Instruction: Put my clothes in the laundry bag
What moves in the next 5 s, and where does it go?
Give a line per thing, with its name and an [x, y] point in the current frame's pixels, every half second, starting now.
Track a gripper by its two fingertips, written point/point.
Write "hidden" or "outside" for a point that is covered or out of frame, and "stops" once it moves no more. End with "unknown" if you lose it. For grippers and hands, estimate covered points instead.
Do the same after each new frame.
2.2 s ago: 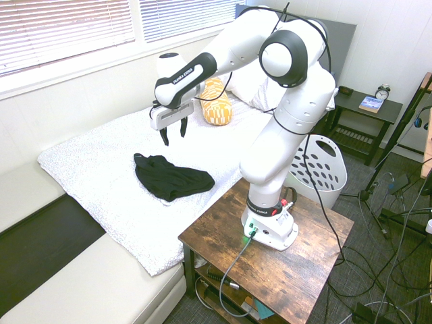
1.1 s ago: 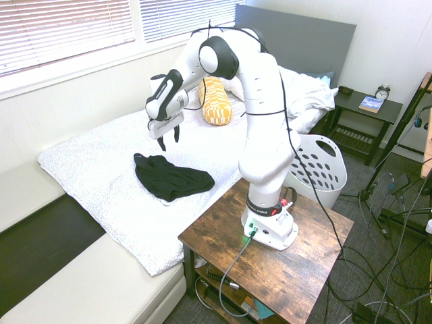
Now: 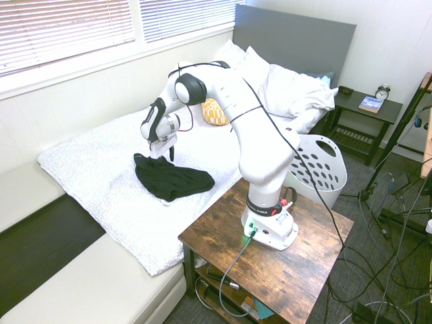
black garment: [171, 178] [171, 178] [171, 178] [171, 178] [171, 178] [171, 178] [171, 178] [170, 178] [166, 176] [159, 167] [152, 149]
robot gripper: [161, 169]/[172, 161] [156, 172]/[168, 164] [157, 174]/[169, 166] [157, 176]/[169, 168] [157, 177]/[169, 169] [158, 176]/[168, 170] [160, 175]/[165, 172] [160, 172]/[163, 170] [152, 163]/[155, 161] [143, 146]/[147, 144] [139, 119]/[142, 118]

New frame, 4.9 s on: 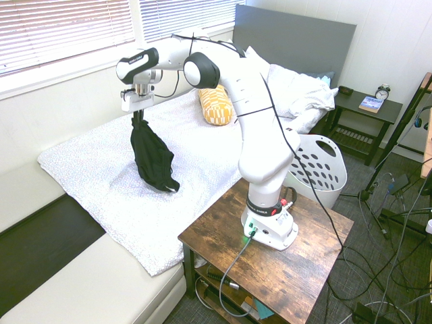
black garment: [153, 157] [148, 127] [178, 112] [209, 101] [238, 94] [273, 93] [297, 107] [304, 131] hidden hidden hidden
robot gripper: [137, 129]/[140, 128] [143, 92]/[146, 91] [171, 74]/[174, 74] [203, 61]/[206, 60] [242, 49]/[245, 49] [282, 46]/[286, 46] [311, 62]/[314, 62] [314, 86]/[318, 86] [302, 93]/[310, 93] [289, 100]/[302, 100] [250, 102]/[262, 100]

